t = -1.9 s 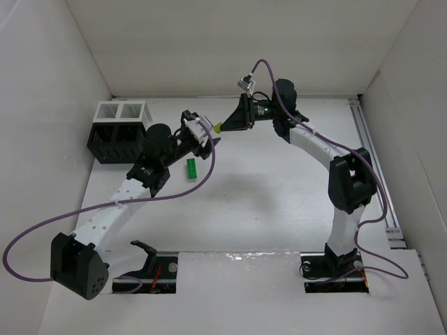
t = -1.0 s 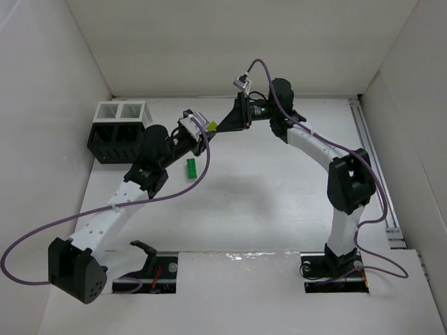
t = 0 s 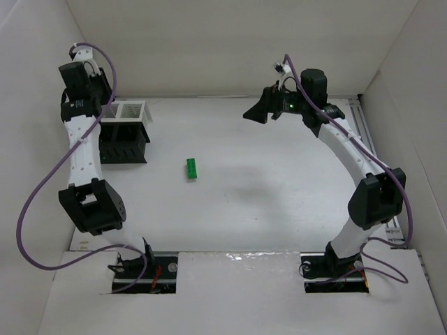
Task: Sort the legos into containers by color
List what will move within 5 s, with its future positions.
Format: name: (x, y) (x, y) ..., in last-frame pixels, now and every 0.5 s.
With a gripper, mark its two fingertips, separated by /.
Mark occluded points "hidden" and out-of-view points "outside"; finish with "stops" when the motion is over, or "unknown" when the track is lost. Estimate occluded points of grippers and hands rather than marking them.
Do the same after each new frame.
robot's left gripper: (105, 92)/(111, 91) (104, 88)/(110, 87) (108, 91)/(114, 90) (111, 86)/(116, 86) (126, 93)/(131, 93) (130, 105)/(135, 105) (123, 102)/(137, 102) (106, 86)/(131, 85) (93, 102)/(121, 97) (84, 115)/(112, 105) (84, 118)/(113, 108)
robot's right gripper: (243, 115)/(253, 108) (263, 116)/(278, 109) (277, 116)/(295, 106) (275, 114)/(293, 105) (272, 109)/(289, 102) (271, 107)/(288, 100) (269, 105)/(286, 97) (236, 110)/(250, 97) (199, 145)/(203, 129) (180, 163)/(193, 153) (186, 168)/(200, 162)

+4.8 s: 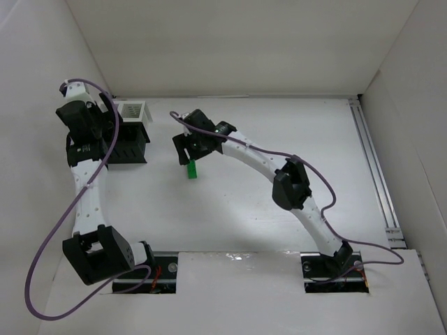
small green lego brick: (192, 172) (192, 172) (192, 172) (195, 171) (213, 149) (229, 123) (219, 127) (209, 134) (213, 130) (215, 126) (214, 125)
small green lego brick: (191, 163) hidden hidden hidden hidden (223, 112) (211, 116) (201, 122) (206, 118) (209, 113) (207, 111)
orange-brown flat lego plate: hidden hidden hidden hidden hidden (221, 118) (210, 123) (200, 129) (204, 125) (207, 120) (206, 119)
flat green lego piece: hidden hidden hidden hidden hidden (219, 120) (207, 125) (197, 131) (202, 127) (205, 122) (203, 121)
robot's left gripper: (85, 119)/(113, 109) (85, 117)/(113, 107) (88, 118)/(116, 108) (90, 119)/(117, 109) (107, 119)/(134, 117) (158, 134)/(170, 142) (186, 133)/(189, 145) (186, 128)/(188, 143) (190, 116)/(197, 124) (196, 114)/(197, 122) (197, 117)/(198, 124)
robot's right gripper: (181, 163)/(195, 156) (190, 168)/(201, 164) (186, 171)/(201, 165) (189, 172)/(201, 168) (199, 172)/(206, 169) (230, 113)/(232, 112) (207, 131)/(206, 130) (204, 132)/(203, 131) (211, 126)/(210, 125) (211, 124)/(210, 123) (209, 123)/(208, 123)

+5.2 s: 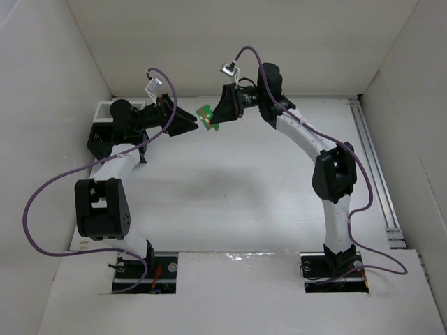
small green lego brick: (214, 125) (210, 124) (210, 124) (210, 124) (208, 125) (209, 123) (219, 104) (214, 103) (170, 115) (153, 122) (148, 121)
small green lego brick: (207, 110) (203, 110) (203, 110) (203, 110) (201, 111) (201, 109) (191, 113) (175, 119) (118, 117) (113, 122) (111, 127)
orange-brown flat lego plate: (205, 119) (201, 119) (201, 118) (201, 118) (200, 119) (200, 117) (192, 121) (176, 126) (122, 124) (117, 129) (116, 134)
flat green lego piece: (203, 121) (198, 121) (198, 120) (198, 120) (197, 121) (197, 119) (187, 122) (172, 126) (119, 127) (114, 131) (113, 137)
robot's left gripper: (197, 118)/(198, 124) (200, 120)/(201, 126) (201, 120)/(201, 128) (201, 121)/(201, 128) (201, 120)/(201, 124) (201, 119)/(201, 122) (192, 123)/(193, 125) (175, 128)/(178, 130) (123, 125)/(130, 125) (116, 132)/(123, 131) (111, 137)/(118, 136)
robot's right gripper: (209, 122)/(208, 121) (204, 122)/(202, 120) (206, 120)/(204, 118) (206, 121)/(204, 119) (203, 123)/(201, 122) (204, 119)/(203, 118) (214, 103)/(214, 102) (208, 101)/(209, 100) (168, 110)/(170, 107) (150, 121)/(153, 117) (140, 122)/(143, 117)

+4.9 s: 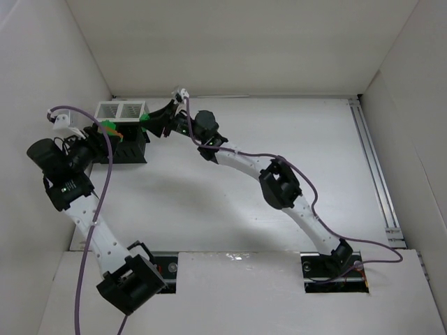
small green lego brick: (145, 122) (168, 113) (216, 138) (234, 158) (234, 168) stops
small green lego brick: (109, 126) (124, 136) (152, 140) (173, 142) (188, 144) (199, 144) (200, 143) (213, 143) (229, 150) (241, 163) (261, 173)
orange-brown flat lego plate: (114, 133) (128, 143) (153, 147) (172, 149) (186, 150) (197, 150) (198, 151) (199, 155) (197, 155) (192, 152) (191, 151)
flat green lego piece: (111, 135) (125, 145) (150, 148) (169, 150) (183, 151) (193, 151) (195, 152) (195, 155) (193, 155) (189, 153) (187, 152)
robot's left gripper: (111, 137)/(118, 136) (126, 146)/(132, 146) (153, 151)/(158, 153) (171, 147)/(176, 151) (188, 152)/(190, 157) (197, 151)/(199, 157) (198, 150)/(199, 156) (198, 152)/(199, 158) (196, 155)/(198, 161) (188, 150)/(191, 156) (188, 152)/(191, 157)
robot's right gripper: (140, 122)/(143, 116) (163, 112)/(167, 108) (223, 120)/(227, 117) (228, 169)/(235, 160) (224, 145)/(223, 130) (211, 151)/(205, 137) (202, 149)/(196, 137) (204, 146)/(202, 141) (233, 144)/(235, 140) (230, 162)/(235, 154) (215, 143)/(212, 132)

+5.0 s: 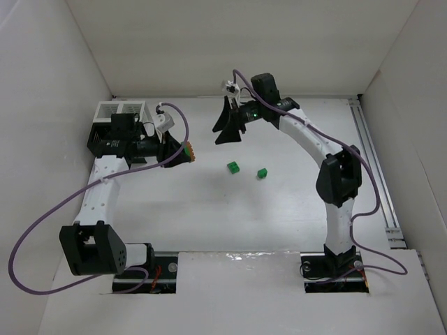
orange-brown flat lego plate: (191, 151) (193, 149) (194, 150) (194, 149) (194, 148) (204, 140) (223, 127) (227, 131) (228, 131) (227, 130) (225, 128)
flat green lego piece: (187, 152) (189, 150) (191, 151) (191, 150) (190, 149) (190, 148) (191, 148) hidden hidden hidden (129, 138)
robot's left gripper: (188, 152)/(191, 157) (191, 149)/(193, 155) (192, 150)/(194, 156) (192, 149)/(194, 155) (192, 149)/(194, 155) (193, 147)/(195, 154) (177, 141)/(180, 146) (114, 131)/(122, 130) (110, 129)/(118, 128) (122, 126)/(129, 125) (117, 126)/(126, 124)
robot's right gripper: (215, 143)/(212, 132) (202, 144)/(197, 134) (196, 146)/(190, 135) (193, 147)/(188, 138) (191, 146)/(188, 142) (195, 144)/(192, 139) (222, 128)/(222, 123) stops

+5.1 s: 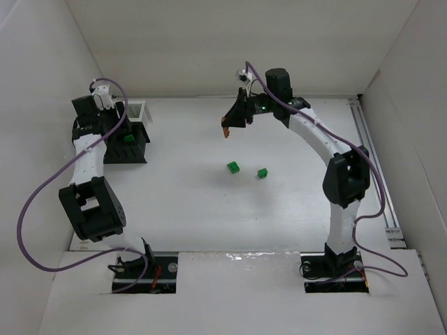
orange-brown flat lego plate: (225, 128) (213, 118) (199, 113) (185, 108) (181, 106) (166, 105) hidden (99, 134) (99, 134) hidden hidden
robot's left gripper: (116, 125)/(130, 124) (153, 114)/(168, 122) (174, 116)/(186, 124) (183, 110)/(190, 114) (184, 109)/(187, 110) (139, 114)/(143, 114) (93, 140)/(96, 139) (101, 137)/(105, 136) (98, 135)/(101, 134) (103, 131)/(107, 130) (98, 129)/(109, 126)
robot's right gripper: (221, 124)/(223, 120) (212, 96)/(215, 97) (193, 95)/(195, 97) (184, 99)/(187, 100) (183, 99)/(187, 100) (219, 78)/(230, 80) (236, 90)/(249, 88) (240, 95)/(253, 92) stops

